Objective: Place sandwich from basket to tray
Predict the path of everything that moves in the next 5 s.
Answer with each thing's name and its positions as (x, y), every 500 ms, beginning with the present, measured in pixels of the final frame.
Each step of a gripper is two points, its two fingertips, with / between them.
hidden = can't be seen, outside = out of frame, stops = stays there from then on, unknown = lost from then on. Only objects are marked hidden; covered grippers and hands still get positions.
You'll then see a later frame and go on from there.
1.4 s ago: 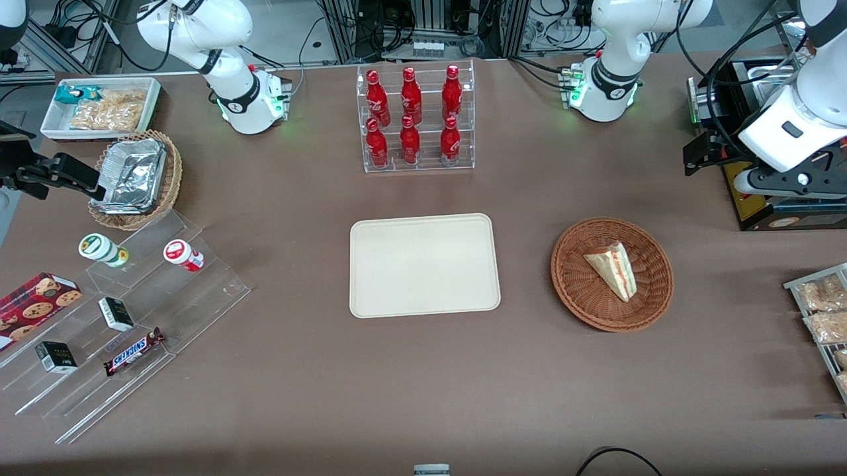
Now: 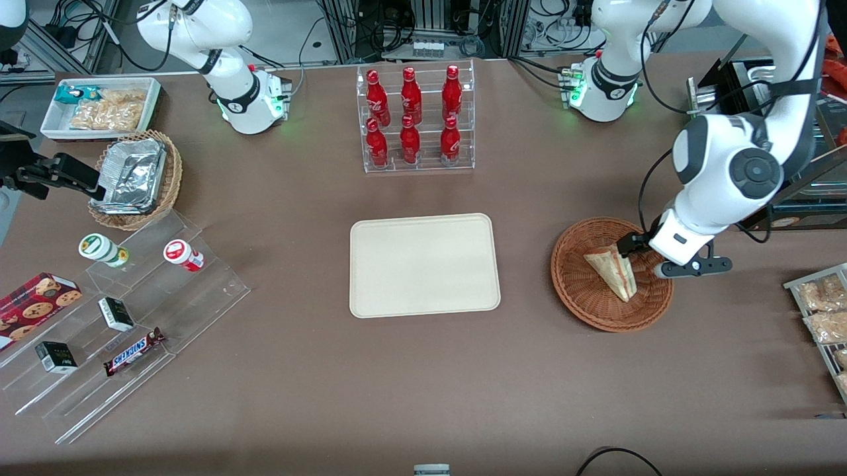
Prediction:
wrapped triangular sandwich: (613, 270) (613, 270) (613, 270) (594, 272) (572, 275) (509, 270) (446, 264) (430, 262) stops
gripper: (624, 254)/(663, 250) (612, 263)/(639, 241) (602, 270)/(624, 248) (607, 265)/(616, 257) (573, 256)/(580, 255) (501, 255)/(507, 255) (446, 249)/(452, 248) (428, 249)/(433, 248) (415, 253)/(441, 248) (477, 262)/(516, 250) (545, 260)/(588, 254)

